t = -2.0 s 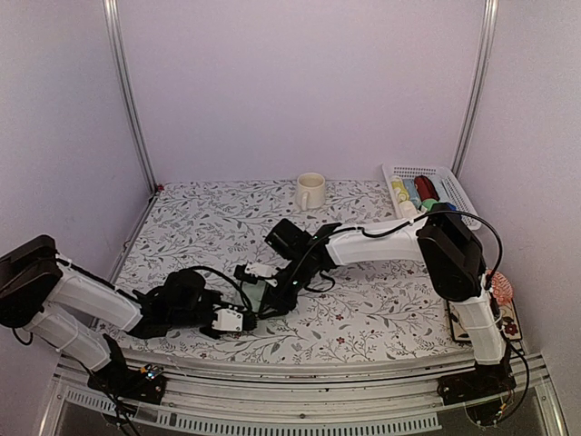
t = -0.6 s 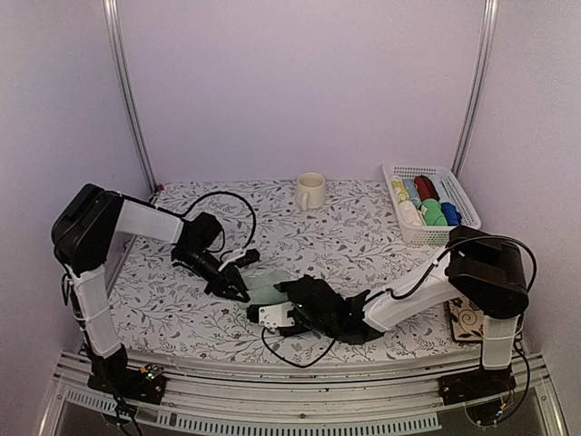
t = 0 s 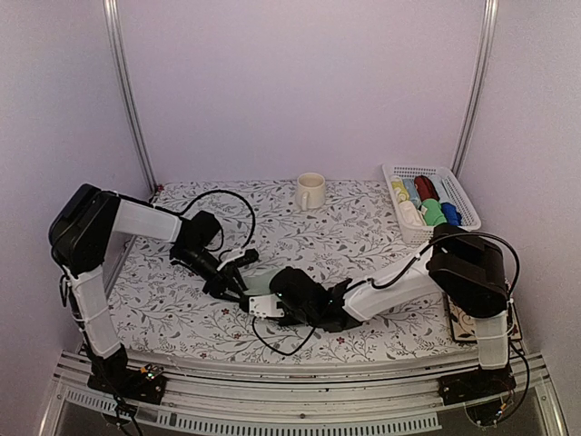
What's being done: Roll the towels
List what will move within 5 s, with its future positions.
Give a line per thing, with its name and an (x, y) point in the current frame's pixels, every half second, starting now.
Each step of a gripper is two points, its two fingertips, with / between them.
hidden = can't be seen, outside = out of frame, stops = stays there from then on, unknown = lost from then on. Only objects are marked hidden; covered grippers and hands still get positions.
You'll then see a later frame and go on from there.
pale mint green towel: (264, 290) (247, 299) (233, 301) (235, 301) (237, 302) (234, 307) (239, 318) (245, 326) (246, 329) stops
robot's left gripper: (245, 294)/(244, 301) (219, 273)/(222, 300) (210, 287)/(213, 321) (221, 295)/(220, 325) (223, 299)/(222, 308) (224, 304)/(223, 310) (232, 317)/(231, 323) (236, 319)/(235, 324) (235, 320)/(233, 325) (236, 325)/(235, 330) (237, 324)/(236, 330)
robot's right gripper: (274, 299)/(274, 290) (258, 311)/(261, 303) (240, 315)/(244, 308) (239, 315)/(244, 308) (239, 319)/(243, 312) (250, 323)/(264, 307) (253, 313)/(270, 299) (250, 324)/(262, 313) (244, 329)/(255, 320) (241, 333)/(252, 323) (241, 334)/(252, 323)

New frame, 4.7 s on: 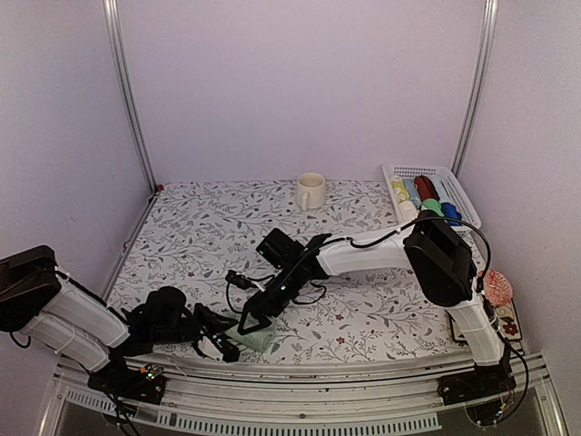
pale mint green towel: (248, 332) (248, 332) (260, 317) (309, 252) (388, 194) (425, 188) (425, 199) (426, 207) stops
robot's left gripper: (237, 324)/(235, 330) (237, 324)/(236, 330) (234, 302)/(230, 334) (210, 259)/(220, 300) (208, 263)/(218, 302) (208, 266)/(218, 304) stops
robot's right gripper: (241, 333)/(253, 322) (244, 335)/(251, 328) (253, 328)/(254, 326) (301, 258)/(303, 257) (398, 179)/(401, 179) (426, 183)/(429, 183) (424, 191)/(428, 190) (422, 207)/(425, 206) (422, 214)/(425, 213) (419, 216)/(424, 215) (416, 215)/(431, 213)

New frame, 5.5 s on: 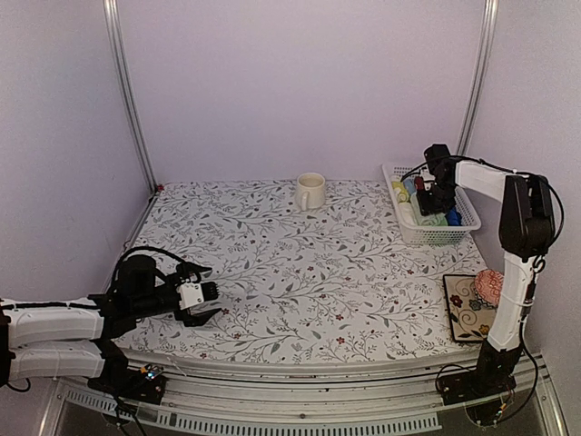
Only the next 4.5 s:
pale mint green towel: (426, 209) (425, 209) (423, 204) (415, 210) stops
robot's left gripper: (211, 270)/(219, 308) (211, 270)/(220, 308) (211, 270)/(220, 308) (211, 270)/(220, 309) (211, 271)/(220, 310) (211, 271)/(220, 310) (211, 272)/(220, 310) (212, 274)/(220, 312) (184, 237)/(203, 270) (144, 233)/(170, 253)
robot's right gripper: (423, 211)/(438, 208) (426, 211)/(429, 210) (427, 202)/(429, 203) (421, 212)/(423, 212) (415, 214)/(428, 218) (424, 205)/(441, 208) (408, 193)/(420, 195) (405, 200)/(417, 202) (409, 200)/(438, 199) (398, 255)/(424, 242)

